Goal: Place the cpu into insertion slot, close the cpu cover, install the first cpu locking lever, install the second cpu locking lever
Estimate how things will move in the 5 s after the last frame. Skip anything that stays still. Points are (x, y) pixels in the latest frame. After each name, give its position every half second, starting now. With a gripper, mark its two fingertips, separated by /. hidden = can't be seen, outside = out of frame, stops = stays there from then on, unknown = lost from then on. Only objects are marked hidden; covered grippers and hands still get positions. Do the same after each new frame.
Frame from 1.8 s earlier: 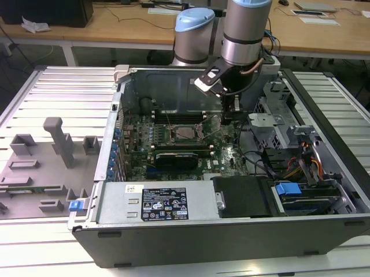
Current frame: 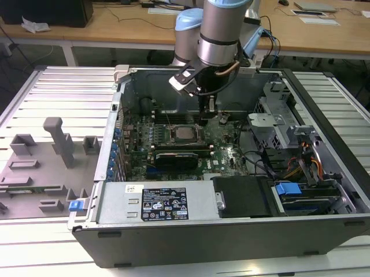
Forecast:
cpu locking lever: (203, 132) (199, 132) (194, 134) (189, 136) stops
gripper: (201, 124)/(201, 124) (196, 125)/(196, 124) (190, 127)/(190, 126) (187, 128)/(187, 127) (187, 128)/(187, 128) (188, 130)/(188, 130) (189, 131)/(189, 131) (190, 132)/(190, 132) (191, 134)/(191, 134) (193, 135)/(193, 135) (194, 136)/(194, 136)

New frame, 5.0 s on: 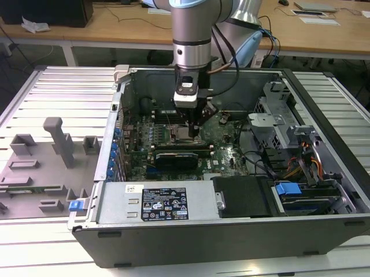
gripper: (194, 136)/(194, 136) (196, 136)/(196, 136) (196, 134)/(196, 134) (198, 127)/(197, 127) (196, 126)/(196, 126) (189, 123)/(189, 123) (190, 123)/(189, 123) (190, 124)/(190, 124) (190, 123)/(190, 123) (189, 124)/(189, 124) (188, 126)/(188, 126)

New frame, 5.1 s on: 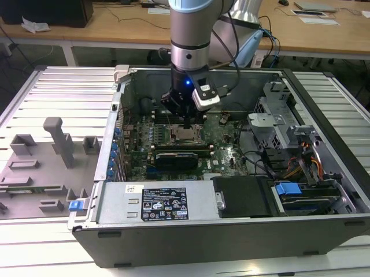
gripper: (187, 127)/(187, 127) (185, 130)/(185, 130) (181, 131)/(180, 131) (179, 132)/(179, 132) (175, 134)/(175, 134) (175, 135)/(174, 135) (175, 135)/(175, 135) (175, 132)/(175, 132) (177, 131)/(177, 131) (185, 131)/(185, 131) (186, 129)/(186, 129)

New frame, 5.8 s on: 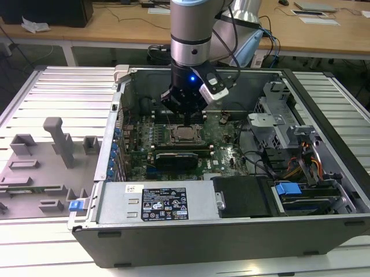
gripper: (187, 123)/(187, 123) (187, 123)/(187, 123) (187, 123)/(187, 123) (187, 123)/(187, 123) (184, 123)/(184, 123) (181, 123)/(181, 123) (177, 123)/(177, 123) (172, 123)/(171, 124) (168, 123)/(168, 123) (168, 120)/(168, 120) (167, 119)/(167, 119)

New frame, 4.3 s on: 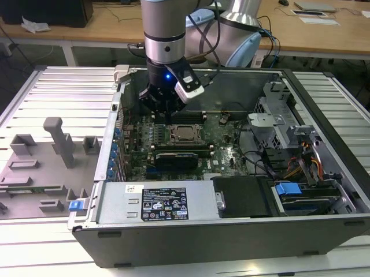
cpu locking lever: (168, 117) (168, 117) (168, 117) (168, 117) (168, 117) (171, 118) (176, 119) (181, 120) stops
gripper: (168, 122)/(168, 122) (168, 120)/(168, 120) (163, 118)/(163, 118) (160, 113)/(160, 113) (159, 107)/(159, 107) (160, 108)/(160, 108) (169, 108)/(169, 108) (179, 109)/(179, 109) (181, 110)/(181, 110) (185, 111)/(184, 111) (185, 112)/(185, 112)

